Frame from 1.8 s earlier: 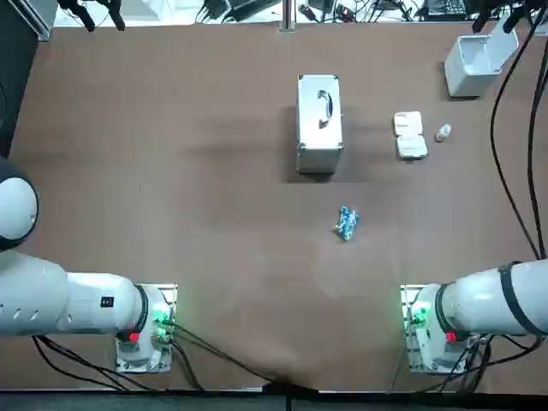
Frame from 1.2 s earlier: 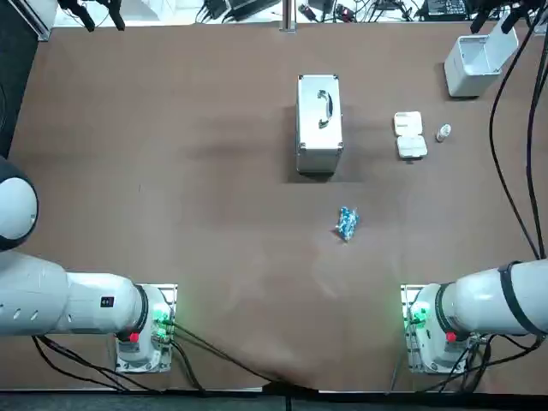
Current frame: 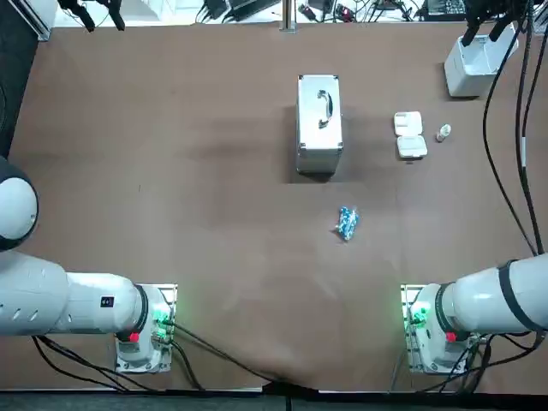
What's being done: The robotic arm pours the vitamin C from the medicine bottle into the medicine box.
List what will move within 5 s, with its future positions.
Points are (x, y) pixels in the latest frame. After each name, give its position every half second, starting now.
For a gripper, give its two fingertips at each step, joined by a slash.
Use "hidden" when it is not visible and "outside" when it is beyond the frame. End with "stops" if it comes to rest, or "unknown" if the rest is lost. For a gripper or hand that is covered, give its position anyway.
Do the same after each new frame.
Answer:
right gripper: (464, 45)/(492, 40) (467, 45)/(491, 41) (467, 47)/(487, 40) (471, 65)/(484, 53) (471, 84)/(478, 67) (469, 99)/(474, 79) (466, 109)/(469, 87) (461, 117)/(465, 95) (456, 125)/(460, 103) (452, 131)/(456, 109) (449, 136)/(453, 115)

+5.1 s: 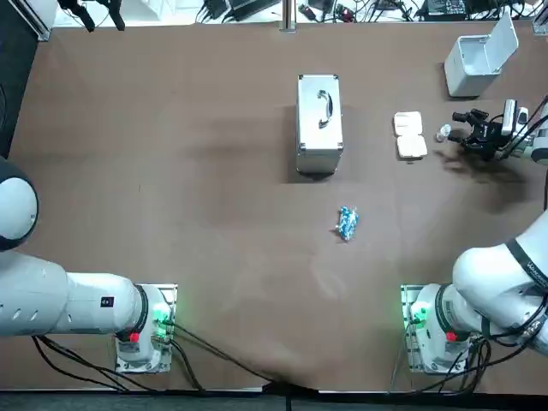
right gripper: (449, 137)/(453, 116) (447, 139)/(451, 118) (445, 140)/(450, 120) (443, 141)/(449, 121) (443, 140)/(448, 121) (443, 140)/(448, 120) (441, 139)/(446, 120) (440, 138)/(445, 121) stops

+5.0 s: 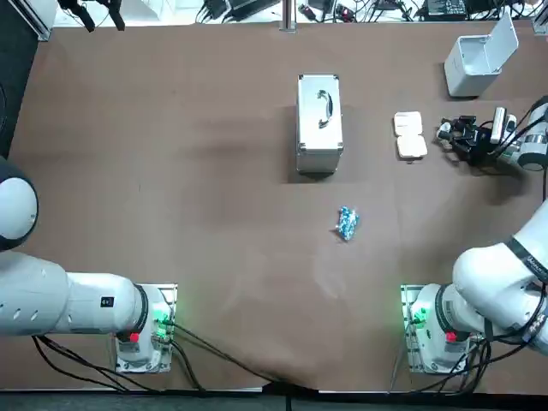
small white medicine bottle: (444, 131) (443, 127) (444, 117) (443, 107) (437, 102) (432, 97) (432, 101) (438, 107) (434, 108) (430, 110) (427, 112)
right gripper: (438, 134)/(442, 122) (438, 131)/(441, 118) (439, 121)/(442, 107) (437, 113)/(440, 98) (432, 108)/(434, 94) (426, 104)/(428, 89) (427, 109)/(428, 95) (434, 116)/(434, 101) (432, 117)/(431, 103) (429, 120)/(426, 105) (427, 122)/(424, 107)

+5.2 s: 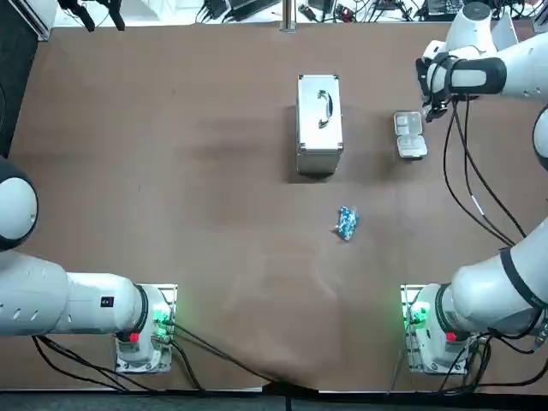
small white medicine bottle: (427, 111) (421, 114) (419, 117) (417, 121) (415, 122) (415, 123) (415, 124) (414, 125) (416, 121) (419, 116) (423, 117)
right gripper: (427, 122)/(425, 106) (422, 122)/(420, 107) (421, 122)/(418, 109) (420, 124)/(416, 110) (418, 126)/(414, 112) (418, 127)/(414, 113) (417, 128)/(414, 114) (417, 128)/(414, 114) (418, 124)/(415, 111) (420, 121)/(418, 107) (423, 126)/(421, 110)

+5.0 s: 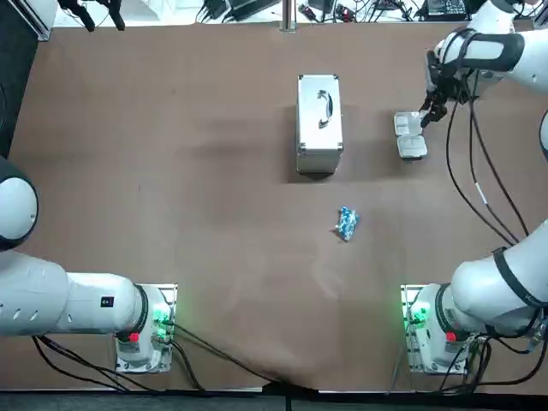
small white medicine bottle: (423, 117) (430, 115) (438, 110) (446, 116) (450, 125) (448, 128) (445, 130) (443, 129) (440, 129) stops
right gripper: (423, 126)/(421, 110) (427, 125)/(426, 109) (434, 118)/(434, 102) (441, 122)/(443, 107) (444, 130)/(448, 115) (442, 134)/(446, 119) (439, 134)/(444, 120) (437, 133)/(442, 119) stops

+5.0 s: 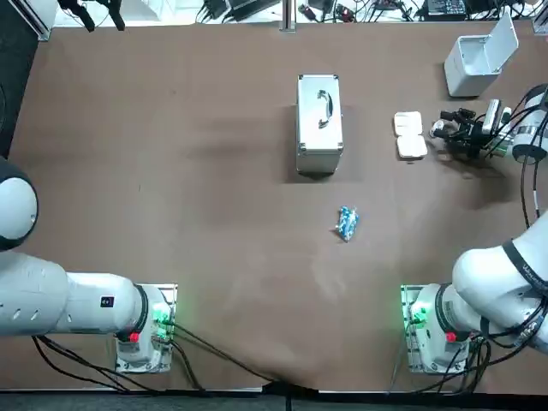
right gripper: (434, 134)/(441, 115) (442, 132)/(448, 112) (453, 124)/(457, 106) (455, 109)/(462, 97) (452, 91)/(465, 81) (449, 73)/(468, 66) (449, 62)/(473, 57) (456, 45)/(483, 42) (465, 31)/(495, 29) (469, 27)/(500, 26) (471, 24)/(502, 24)

